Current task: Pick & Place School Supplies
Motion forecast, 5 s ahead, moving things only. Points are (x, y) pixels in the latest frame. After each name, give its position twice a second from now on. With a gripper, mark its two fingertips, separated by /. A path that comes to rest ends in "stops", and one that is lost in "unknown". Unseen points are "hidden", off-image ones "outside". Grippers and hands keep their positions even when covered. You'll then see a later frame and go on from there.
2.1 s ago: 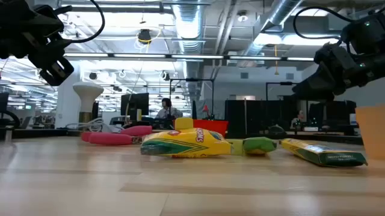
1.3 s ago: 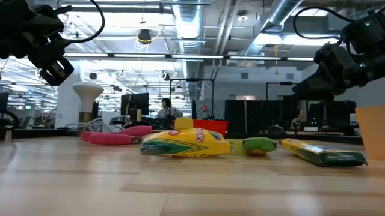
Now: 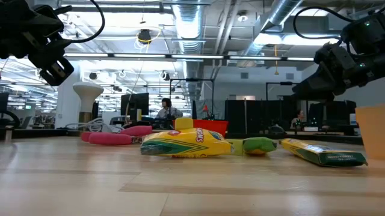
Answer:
robot's left gripper: (71, 44)/(60, 28) (71, 44)/(60, 28) (72, 41)/(61, 25) (94, 45)/(88, 32) (101, 28)/(98, 16) (100, 21)/(97, 8) (101, 29)/(99, 16) outside (147, 33)/(143, 23) (163, 79)/(163, 69) (167, 108)/(169, 98)
robot's right gripper: (291, 92)/(291, 99) (291, 92)/(291, 99) (291, 92)/(291, 99) (291, 91)/(290, 98) (284, 53)/(282, 64) (285, 42)/(282, 57) (286, 34)/(284, 48) outside outside outside outside

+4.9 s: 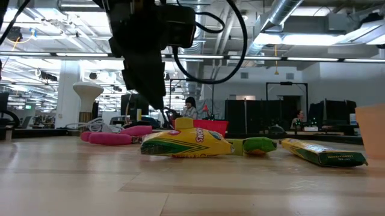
large yellow crayon box: (186, 143) (186, 143) (186, 143) (186, 143) (186, 143) (186, 143) (186, 143) (192, 145) (212, 114) (249, 72) (295, 29)
yellow eraser: (184, 124) (184, 124) (184, 124) (184, 124) (184, 124) (184, 124) (181, 124) hidden (189, 151) stops
robot's left gripper: (162, 108)/(164, 98) (170, 109)/(173, 99) (188, 81)/(190, 74) (195, 67)/(185, 66) (167, 90)/(159, 82) (168, 105)/(172, 93) (156, 137)/(159, 126) (165, 162)/(172, 150) (184, 153)/(185, 150) (228, 66)/(229, 64) (292, 30)/(293, 27)

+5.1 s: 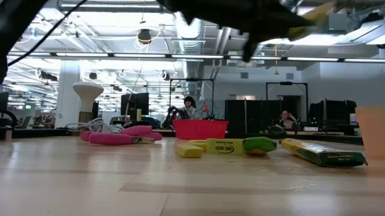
large yellow crayon box: (304, 20) (377, 14) hidden hidden hidden hidden hidden hidden hidden hidden hidden
robot's left gripper: (310, 27)/(311, 25) outside outside outside outside outside (305, 40)/(310, 27) (245, 95)/(255, 83) (243, 121)/(260, 108) (246, 132)/(268, 114) (238, 150)/(261, 133)

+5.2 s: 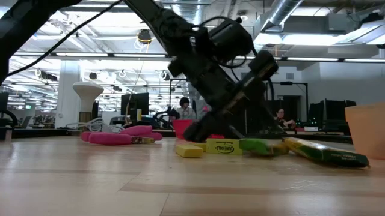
small green crayon pack: (263, 147) (289, 149) (289, 111) (310, 42) (366, 14) hidden hidden hidden hidden hidden hidden
flat yellow and green colored pencil box: (325, 152) (333, 153) (336, 154) stops
robot's left gripper: (257, 156)/(280, 137) (272, 169)/(275, 167) (277, 104)/(278, 103) (293, 24)/(294, 23) (367, 2)/outside outside outside (341, 61)/(350, 45) (264, 95)/(270, 86) (285, 105)/(297, 92) (296, 126)/(315, 108)

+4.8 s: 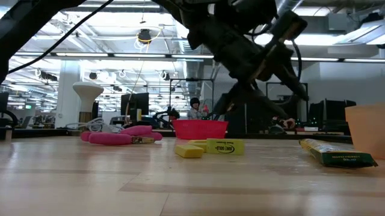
flat yellow and green colored pencil box: (336, 154) (336, 154) (347, 155) (364, 156) stops
robot's left gripper: (287, 119)/(306, 103) (298, 152)/(318, 135) (328, 168)/(343, 153) (346, 163)/(346, 162) (312, 35)/(315, 26) outside outside outside outside outside outside
robot's right gripper: outside outside outside outside outside outside outside (292, 27)/(279, 45) (336, 65)/(336, 65) (372, 108)/(372, 108) outside

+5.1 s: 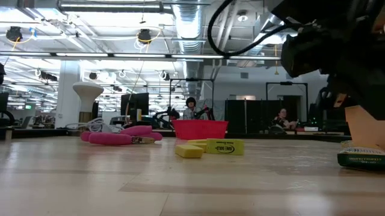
flat yellow and green colored pencil box: (364, 156) (340, 157) (315, 158) (289, 151) (269, 145) (269, 145) (269, 145) (269, 145) (269, 145) (259, 142) (254, 140)
orange plastic basket: (368, 130) (372, 130) (376, 130) stops
robot's left gripper: outside outside outside outside outside outside (162, 4)/(163, 2) (165, 10)/(165, 7) stops
robot's right gripper: outside outside (313, 155)/(313, 155) (268, 141)/(268, 141) (254, 74)/(254, 78) (275, 98)/(263, 106) (279, 128)/(266, 134) (274, 128)/(259, 135) (282, 152)/(264, 157) (261, 155)/(257, 156) (261, 149)/(260, 150)

